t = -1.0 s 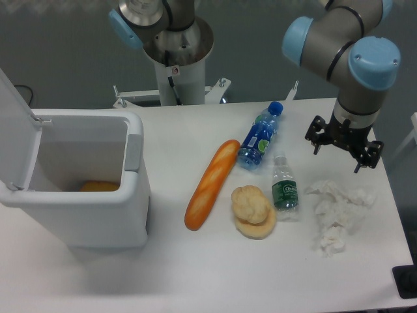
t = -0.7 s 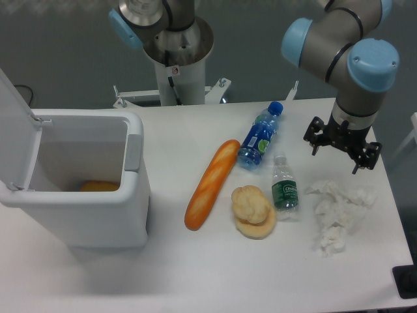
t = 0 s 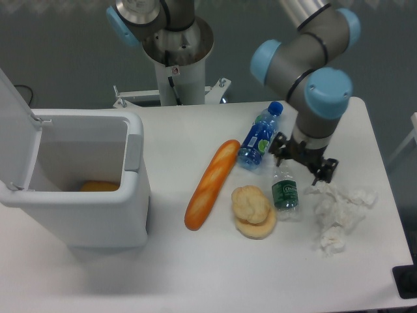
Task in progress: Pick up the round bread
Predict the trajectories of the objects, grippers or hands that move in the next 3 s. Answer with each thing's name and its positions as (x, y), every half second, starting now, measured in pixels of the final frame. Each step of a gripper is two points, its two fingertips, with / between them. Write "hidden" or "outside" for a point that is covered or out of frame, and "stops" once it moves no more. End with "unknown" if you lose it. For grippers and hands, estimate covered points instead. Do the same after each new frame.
round bread roll: (251, 204) (251, 204) (251, 204) (254, 207) (260, 209) (284, 200) (313, 188)
clear bottle with green label: (285, 188) (285, 188) (285, 188) (289, 186) (292, 185) (293, 185) (289, 185)
black robot gripper: (278, 166)/(314, 185) (248, 179)/(286, 199) (233, 186)/(266, 206) (245, 195)/(259, 203) (254, 199)/(260, 202) (276, 189)/(282, 191) (304, 177)/(309, 179)

